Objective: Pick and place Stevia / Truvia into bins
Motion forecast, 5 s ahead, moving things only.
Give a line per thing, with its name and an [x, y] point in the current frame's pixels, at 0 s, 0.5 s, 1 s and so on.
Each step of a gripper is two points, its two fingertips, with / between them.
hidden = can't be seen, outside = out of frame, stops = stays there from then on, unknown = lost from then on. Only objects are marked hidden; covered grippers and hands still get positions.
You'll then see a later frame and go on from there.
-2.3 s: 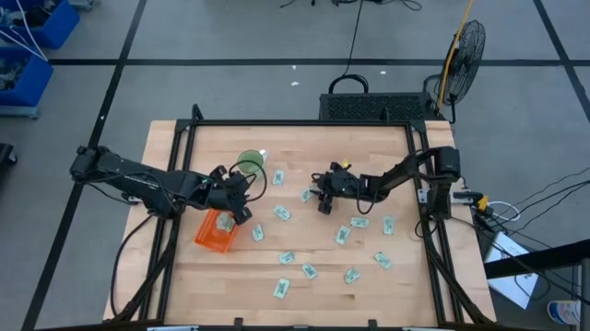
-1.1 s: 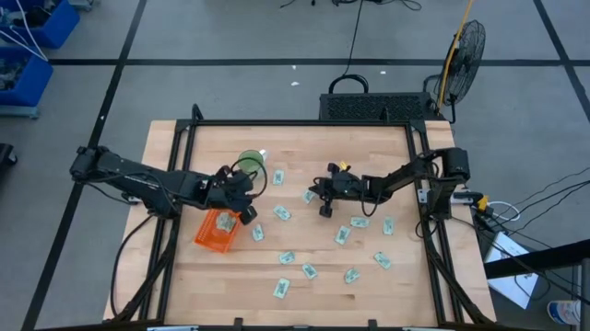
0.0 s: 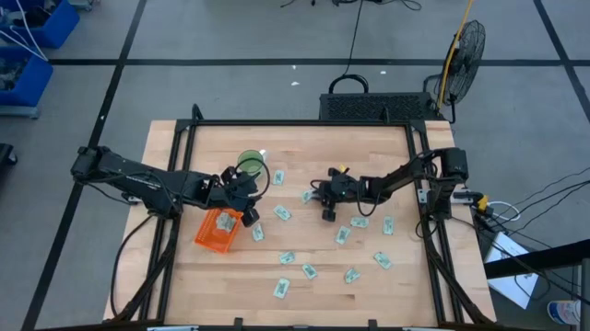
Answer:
green sweetener packet: [307, 196] [305, 195] [303, 194] [302, 194] hidden hidden hidden hidden [221, 240] stops
robot's left gripper: [259, 191]/[262, 197] [259, 191]/[262, 197] [274, 196]/[276, 203] [291, 198]/[292, 206] [296, 197]/[296, 205] [298, 199]/[298, 200] [266, 202]/[266, 202] [221, 223]/[221, 223] [219, 212]/[224, 217] [258, 196]/[261, 203] [276, 185]/[278, 192]
robot's right gripper: [313, 197]/[314, 193] [311, 193]/[311, 193] [304, 196]/[304, 196] [303, 195]/[303, 195] [301, 198]/[301, 198] [300, 198]/[300, 197] stops

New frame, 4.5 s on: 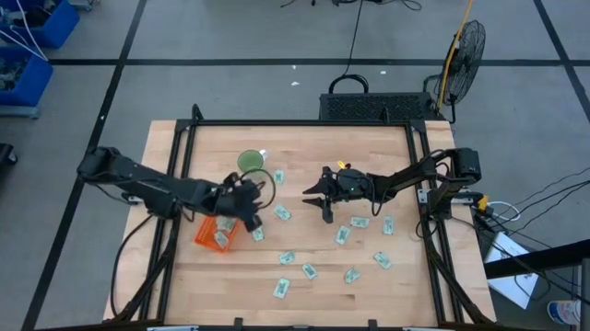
robot's left gripper: [260, 195]/[264, 202] [276, 185]/[279, 191] [281, 181]/[281, 188] [279, 176]/[277, 183] [281, 179]/[280, 186] [279, 179]/[279, 185] [281, 184]/[281, 184] [238, 214]/[239, 214] [208, 238]/[208, 238] [214, 234]/[215, 235] [216, 228]/[218, 232]

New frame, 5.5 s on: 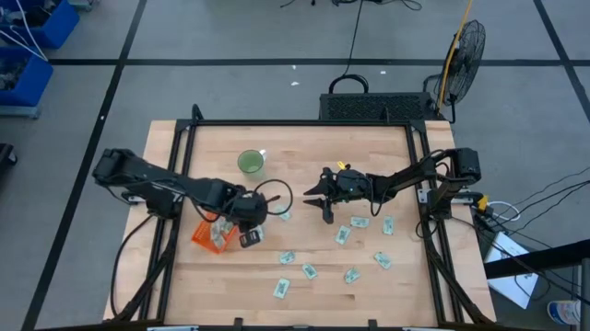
robot's left gripper: [254, 221]/[255, 225] [255, 228]/[256, 235] [258, 225]/[259, 232] [259, 224]/[260, 232] [258, 225]/[260, 232] [259, 221]/[262, 227] [259, 224]/[261, 231] [257, 223]/[257, 231] [256, 227]/[256, 227] [222, 218]/[223, 218] [213, 222]/[214, 223]

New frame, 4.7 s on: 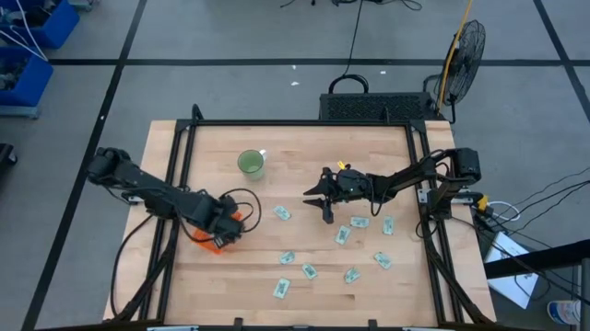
robot's left gripper: [216, 219]/[216, 220] [214, 219]/[215, 221] [214, 214]/[217, 222] [263, 209]/[263, 217] [278, 206]/[277, 213] [279, 212]/[277, 220] [275, 216]/[275, 216] [252, 213]/[252, 213] [209, 225]/[210, 226] [212, 226]/[216, 231] [247, 219]/[249, 226]

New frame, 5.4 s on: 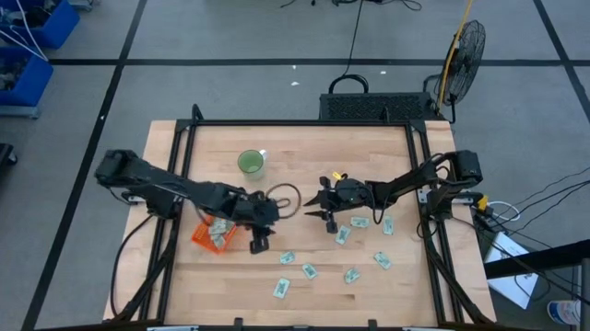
green sweetener packet: [287, 257] [287, 257] [287, 257] [282, 254] [265, 238] hidden hidden hidden [219, 233] stops
robot's left gripper: [274, 225]/[275, 233] [293, 246]/[291, 253] [293, 253]/[292, 260] [291, 254]/[291, 255] [261, 226]/[261, 226] [221, 226]/[221, 226] [219, 232]/[221, 235] [219, 233]/[221, 236] [246, 221]/[246, 222] [273, 217]/[273, 220] [275, 207]/[276, 209]
robot's right gripper: [304, 213]/[304, 206] [307, 204]/[306, 197] [314, 201]/[314, 194] [315, 201]/[315, 194] [315, 201]/[315, 195] [317, 202]/[317, 196] stops

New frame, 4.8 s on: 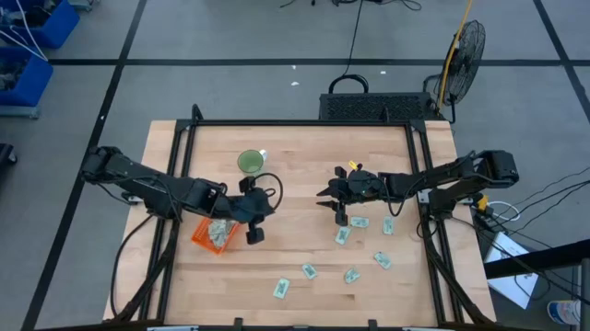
robot's right gripper: [317, 202]/[317, 196] [335, 216]/[335, 209] [380, 218]/[383, 213] [391, 219]/[395, 213] [391, 220]/[395, 214] [388, 221]/[391, 216] [385, 221]/[385, 221] [374, 225]/[376, 223] [385, 256]/[388, 251] [384, 263]/[388, 258] [384, 258]/[385, 258]

